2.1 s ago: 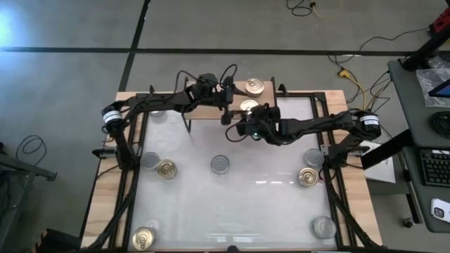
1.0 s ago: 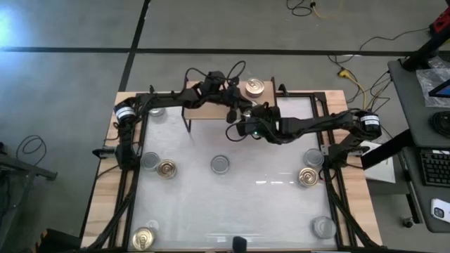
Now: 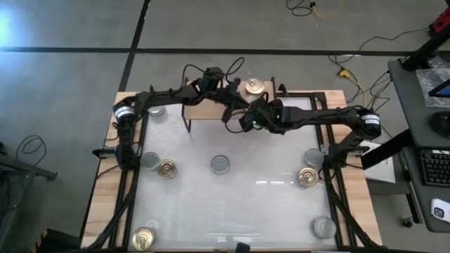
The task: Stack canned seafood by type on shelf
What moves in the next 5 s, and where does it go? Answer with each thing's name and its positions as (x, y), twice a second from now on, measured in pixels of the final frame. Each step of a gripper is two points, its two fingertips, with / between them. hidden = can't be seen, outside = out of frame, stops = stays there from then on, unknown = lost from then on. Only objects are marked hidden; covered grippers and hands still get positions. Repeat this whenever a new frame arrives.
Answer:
robot's left gripper: (251, 107)/(251, 107) (237, 107)/(237, 107) (217, 133)/(217, 133) (216, 130)/(216, 130) (215, 133)/(215, 133) stops
robot's right gripper: (246, 114)/(261, 105) (250, 113)/(266, 103) (249, 104)/(265, 95) (254, 101)/(270, 91) (260, 103)/(276, 94) (253, 86)/(270, 78) (257, 81)/(274, 76) (254, 85)/(270, 79) (252, 84)/(269, 77) (254, 104)/(270, 95) (255, 101)/(271, 92)

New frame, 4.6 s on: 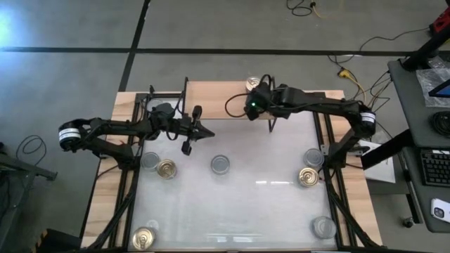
robot's left gripper: (215, 135)/(215, 135) (215, 135)/(215, 135) (215, 136)/(215, 136) (215, 136)/(215, 136) (215, 135)/(215, 136) (215, 136)/(215, 136) (215, 136)/(215, 136) (215, 136)/(215, 136) (208, 151)/(208, 151) (196, 182)/(196, 182) (183, 182)/(183, 182)
robot's right gripper: (254, 104)/(270, 94) (255, 101)/(271, 92) (254, 103)/(270, 94) (254, 104)/(270, 95) (254, 103)/(270, 94) (253, 103)/(269, 94) (253, 103)/(269, 94) (252, 100)/(268, 91) (238, 126)/(252, 111) (238, 194)/(245, 172) (236, 199)/(239, 177)

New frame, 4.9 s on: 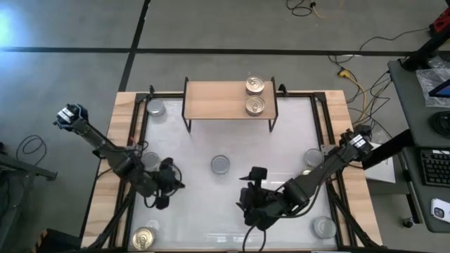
gold pull-tab can: (167, 169) hidden hidden hidden hidden (198, 186) (203, 188) (215, 196) (220, 200) (218, 197) (217, 196)
robot's left gripper: (184, 186)/(184, 186) (178, 170)/(178, 170) (168, 161)/(168, 161) (168, 166)/(168, 166) (198, 185)/(198, 185) (182, 191)/(182, 191) (196, 183)/(196, 183) (210, 191)/(210, 191) (215, 194)/(215, 194) (211, 191)/(211, 191) (210, 191)/(210, 191)
robot's right gripper: (236, 202)/(240, 179) (234, 194)/(238, 172) (236, 194)/(242, 173) (240, 199)/(247, 178) (241, 198)/(247, 177) (234, 211)/(236, 191) (232, 195)/(235, 177) (229, 211)/(231, 192) (221, 210)/(224, 191) (217, 207)/(220, 189) (217, 204)/(221, 186)

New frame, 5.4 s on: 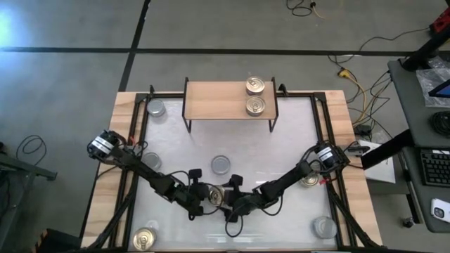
gold pull-tab can: (217, 195) (218, 193) (221, 191) (221, 190) (222, 190) (226, 184) (246, 145) (256, 111) (257, 101) stops
robot's left gripper: (211, 192)/(211, 192) (208, 192)/(208, 192) (207, 192)/(207, 192) (213, 194)/(213, 194) (214, 195)/(214, 195) (209, 202)/(209, 202) (212, 219)/(212, 219) (225, 179)/(225, 179) (227, 123)/(227, 123) (240, 103)/(240, 103) (251, 97)/(251, 97)
robot's right gripper: (215, 204)/(218, 186) (216, 202)/(219, 184) (221, 200)/(224, 182) (220, 200)/(223, 182) (219, 199)/(222, 182) (224, 197)/(227, 180) (245, 156)/(250, 138) (256, 114)/(262, 98) (254, 111)/(257, 96) stops

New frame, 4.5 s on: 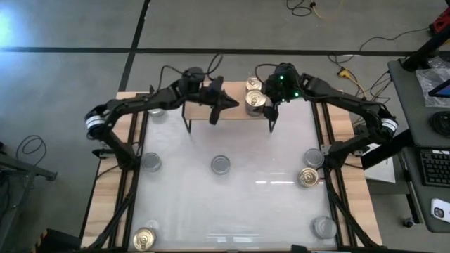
robot's left gripper: (239, 104)/(239, 104) (250, 97)/(250, 97) (258, 95)/(258, 95) (260, 99)/(260, 99) (261, 100)/(261, 100) (260, 101)/(260, 101) (259, 102)/(259, 102) (259, 102)/(259, 102) (261, 98)/(261, 98) (251, 100)/(251, 100) (234, 109)/(234, 109)
robot's right gripper: (253, 109)/(256, 95) (255, 109)/(257, 95) (255, 110)/(257, 96) (255, 110)/(256, 95) (254, 111)/(256, 96) (253, 110)/(256, 95) (255, 113)/(258, 97) (261, 113)/(263, 97) (264, 106)/(267, 90) (266, 111)/(270, 95) (267, 118)/(271, 101)

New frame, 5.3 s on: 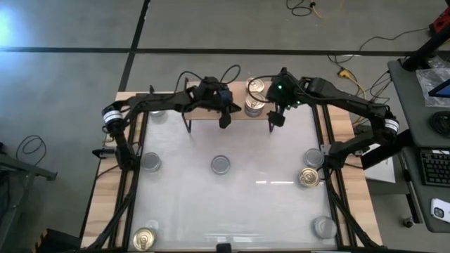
robot's left gripper: (241, 109)/(241, 109) (243, 107)/(243, 107) (244, 106)/(244, 106) (244, 106)/(244, 106) (244, 106)/(244, 106) (232, 103)/(232, 103) (215, 104)/(215, 104) (211, 111)/(211, 111) (190, 144)/(190, 144) (161, 191)/(161, 191) (148, 230)/(148, 230)
robot's right gripper: (267, 114)/(273, 97) (261, 111)/(267, 94) (259, 110)/(266, 93) (263, 110)/(270, 93) (263, 107)/(270, 91) (257, 101)/(266, 85) (258, 100)/(267, 84) (260, 97)/(269, 81) (261, 93)/(271, 75) (254, 135)/(257, 113) (247, 169)/(248, 146)

